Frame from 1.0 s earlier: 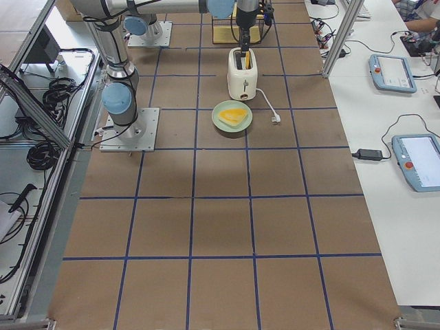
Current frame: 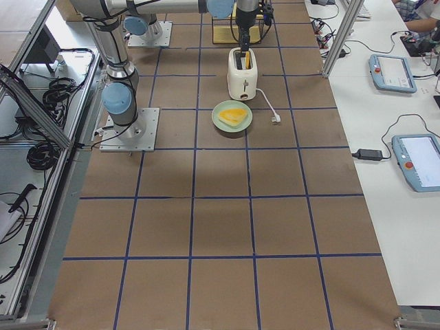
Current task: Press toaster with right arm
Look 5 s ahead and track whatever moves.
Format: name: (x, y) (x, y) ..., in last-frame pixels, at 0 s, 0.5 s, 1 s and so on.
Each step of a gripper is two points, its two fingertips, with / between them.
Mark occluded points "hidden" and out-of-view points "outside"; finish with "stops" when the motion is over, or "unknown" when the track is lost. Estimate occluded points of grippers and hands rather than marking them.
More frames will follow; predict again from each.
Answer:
black gripper: (243, 56)/(243, 55) (243, 54)/(243, 53) (245, 55)/(245, 55) (244, 60)/(244, 60) (242, 66)/(243, 66) (241, 72)/(242, 72) (242, 76)/(243, 76) (244, 81)/(245, 81) (245, 84)/(246, 84) (245, 86)/(246, 86) (245, 88)/(246, 88)

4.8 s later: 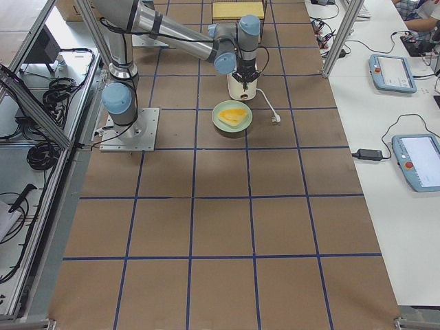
black gripper: (245, 87)/(246, 87) (245, 89)/(246, 89) (245, 91)/(246, 91) (245, 91)/(246, 91) (246, 88)/(248, 88) (250, 79)/(251, 79) (253, 71)/(254, 71) (248, 62)/(250, 62) (241, 54)/(242, 53) (239, 52)/(240, 52) (242, 56)/(242, 55)

